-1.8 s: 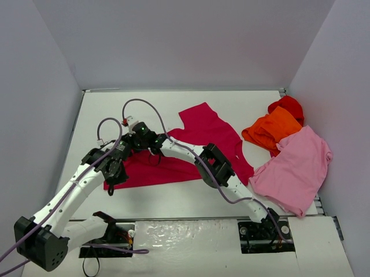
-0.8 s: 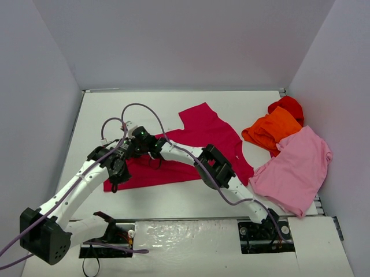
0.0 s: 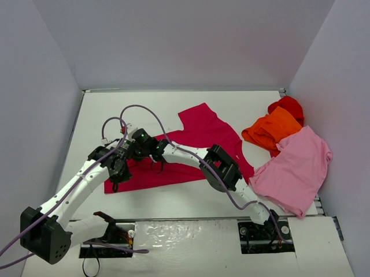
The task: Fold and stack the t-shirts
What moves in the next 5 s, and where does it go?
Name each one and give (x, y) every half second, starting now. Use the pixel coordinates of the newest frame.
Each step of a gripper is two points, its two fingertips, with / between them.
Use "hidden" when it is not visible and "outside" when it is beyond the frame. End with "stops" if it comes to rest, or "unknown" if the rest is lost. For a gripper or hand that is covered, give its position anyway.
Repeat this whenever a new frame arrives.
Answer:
crimson t-shirt: (183, 155) (182, 156) (179, 157) (177, 158) (177, 158) (177, 158) (177, 158) (175, 157) (172, 158) (171, 164) (170, 169)
left gripper: (129, 179)/(131, 177) (129, 179)/(132, 177) (128, 180)/(130, 177) (134, 164)/(137, 161) (137, 157)/(140, 154) (132, 162)/(134, 158) (131, 164)/(134, 161) (131, 165)/(133, 162) stops
right gripper: (131, 161)/(129, 158) (132, 167)/(130, 164) (129, 166)/(127, 163) (147, 154)/(142, 144) (157, 145)/(152, 140) (144, 167)/(139, 165) (147, 168)/(143, 166) (143, 169)/(140, 167) (144, 181)/(142, 179) (145, 202)/(143, 200) (143, 211)/(140, 209)

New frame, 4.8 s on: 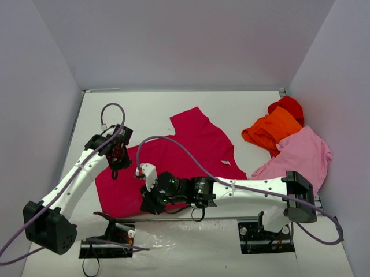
crimson t-shirt: (171, 168) (170, 171) (170, 170) (168, 168) (165, 163) (165, 162) (165, 162) (173, 156) (190, 151) (194, 150) (194, 150)
left gripper: (129, 166)/(131, 163) (127, 166)/(129, 163) (127, 166)/(129, 163) (121, 162)/(124, 159) (111, 152)/(117, 147) (111, 161)/(123, 155) (131, 164)/(135, 156) (140, 166)/(141, 155) (136, 169)/(138, 165) (131, 179)/(142, 173) (132, 173)/(145, 168)
right gripper: (143, 211)/(140, 209) (143, 211)/(140, 209) (142, 201)/(140, 199) (138, 188)/(136, 186) (129, 173)/(126, 171) (155, 158)/(148, 155) (184, 163)/(180, 161) (202, 156)/(200, 155) (220, 148)/(217, 146) (223, 147)/(221, 145) (224, 147)/(221, 145)

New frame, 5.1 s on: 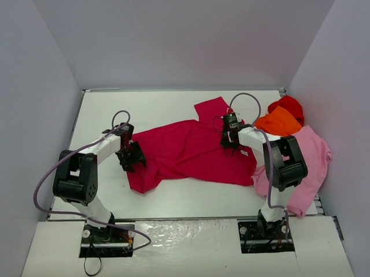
crimson t-shirt: (194, 149) (194, 149) (194, 149) (194, 149) (191, 148) (189, 146) (187, 145) (187, 145) (187, 143) (191, 140) (193, 137)
left gripper: (133, 172)/(146, 167) (135, 171)/(146, 167) (139, 171)/(142, 170) (138, 170)/(140, 170) (131, 162)/(133, 161) (123, 153)/(125, 152) (119, 148)/(121, 147) (120, 148)/(122, 147) (119, 148)/(121, 147) (122, 148)/(125, 147) (130, 156)/(132, 155)
right gripper: (224, 147)/(221, 145) (224, 147)/(221, 145) (224, 147)/(221, 145) (224, 147)/(221, 145) (223, 147)/(221, 146) (222, 148)/(220, 147) (224, 154)/(222, 152) (230, 168)/(227, 166) (232, 163)/(230, 161) (241, 156)/(239, 154) (243, 140)/(241, 138)

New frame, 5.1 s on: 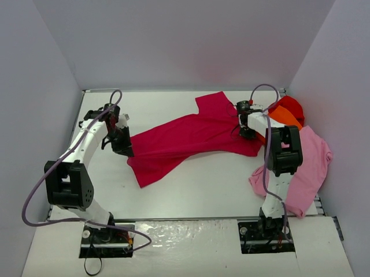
crimson t-shirt: (193, 137) (196, 135) (197, 136) (197, 136) (196, 137) (195, 142) (193, 148) stops
left gripper: (131, 157)/(134, 156) (133, 164)/(140, 161) (141, 163)/(148, 160) (147, 149)/(149, 148) (145, 156)/(147, 154) (143, 163)/(145, 162) (141, 170)/(143, 169) (137, 169)/(140, 168) (134, 168)/(136, 167) stops
right gripper: (243, 137)/(241, 136) (239, 133)/(234, 131) (213, 130)/(206, 127) (198, 142)/(191, 140) (168, 159)/(162, 157) (167, 172)/(160, 169) (171, 183)/(163, 180) (172, 193)/(167, 190) (171, 200)/(168, 198) (155, 188)/(152, 186) (155, 186)/(152, 184)

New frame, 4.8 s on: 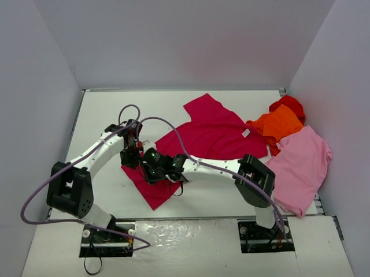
left gripper: (134, 169)/(136, 168) (134, 169)/(136, 168) (134, 170)/(136, 169) (134, 170)/(136, 169) (133, 171)/(136, 170) (130, 172)/(132, 171) (147, 177)/(149, 176) (156, 183)/(159, 181) (163, 186)/(165, 185) (166, 187)/(168, 186) (166, 188)/(168, 187)
right gripper: (149, 184)/(146, 181) (162, 189)/(159, 187) (171, 192)/(168, 191) (168, 188)/(166, 187) (148, 175)/(145, 172) (145, 179)/(139, 168) (200, 154)/(197, 149) (222, 145)/(220, 142) (225, 142)/(222, 140) (233, 133)/(231, 132) (247, 121)/(245, 119)

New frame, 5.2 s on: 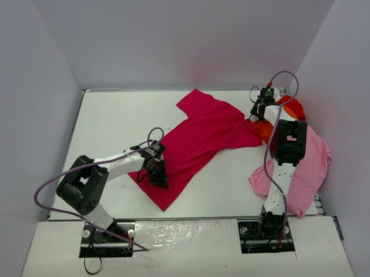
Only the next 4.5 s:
crimson t-shirt: (194, 143) (192, 144) (190, 145) (189, 146) (188, 146) (189, 148) (191, 154) stops
left gripper: (166, 189)/(168, 188) (162, 191)/(164, 189) (155, 194)/(157, 193) (150, 187)/(152, 185) (147, 158)/(149, 156) (143, 151)/(146, 150) (145, 147)/(147, 146) (148, 150)/(150, 149) (153, 180)/(155, 178) (159, 191)/(161, 189)
right gripper: (253, 115)/(251, 113) (245, 118)/(243, 115) (241, 128)/(239, 126) (217, 145)/(215, 143) (170, 170)/(167, 168) (170, 165)/(168, 163) (179, 169)/(177, 168) (189, 144)/(187, 142) (211, 134)/(209, 133) (222, 130)/(219, 128)

